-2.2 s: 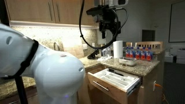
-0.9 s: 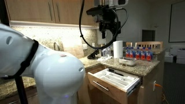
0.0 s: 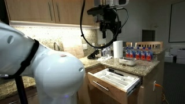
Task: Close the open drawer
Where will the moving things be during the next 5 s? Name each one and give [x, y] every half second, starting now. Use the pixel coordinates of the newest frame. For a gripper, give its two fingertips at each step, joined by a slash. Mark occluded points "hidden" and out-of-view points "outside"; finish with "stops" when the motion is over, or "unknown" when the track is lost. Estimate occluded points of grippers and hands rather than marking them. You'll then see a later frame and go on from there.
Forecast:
gripper: [115, 41]/[105, 39] [114, 43]/[105, 41] [110, 51]/[102, 47] [108, 60]/[100, 56] [103, 67]/[97, 62] [102, 72]/[97, 66] [102, 76]/[97, 71] [102, 80]/[97, 75] [103, 83]/[97, 79] [104, 85]/[98, 82] [104, 87]/[98, 84]

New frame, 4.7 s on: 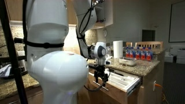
wooden drawer with metal handle: [113, 83] [113, 83] [114, 83] [114, 82] [116, 81] [117, 81] [119, 80] [120, 79] [121, 79] [122, 78] [123, 78]
gripper: [104, 86]/[97, 83] [106, 87]/[99, 83] [108, 87]/[101, 84] [112, 86]/[104, 83] [115, 85]/[107, 83] [117, 83]/[110, 81] [120, 82]/[113, 79] [120, 80]/[113, 78] [121, 79]/[114, 77] [122, 79]/[116, 76] [123, 78]/[117, 76]

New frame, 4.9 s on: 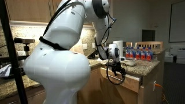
wooden drawer with metal handle: [123, 78] [123, 78] [124, 77] [125, 77] [126, 77] stops
gripper: [123, 78]/[116, 76] [124, 77]/[117, 75] [125, 77]/[118, 75] [125, 77]/[118, 74] [124, 77]/[118, 73] [124, 77]/[119, 73] [123, 78]/[118, 73] [118, 77]/[114, 72] [113, 79]/[109, 74] [109, 79]/[105, 76] [108, 74]/[102, 73]

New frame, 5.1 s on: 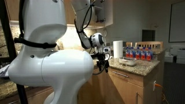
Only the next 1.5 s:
gripper: [107, 72]/[101, 72] [105, 68]/[99, 69] [107, 64]/[99, 65] [109, 58]/[99, 59]

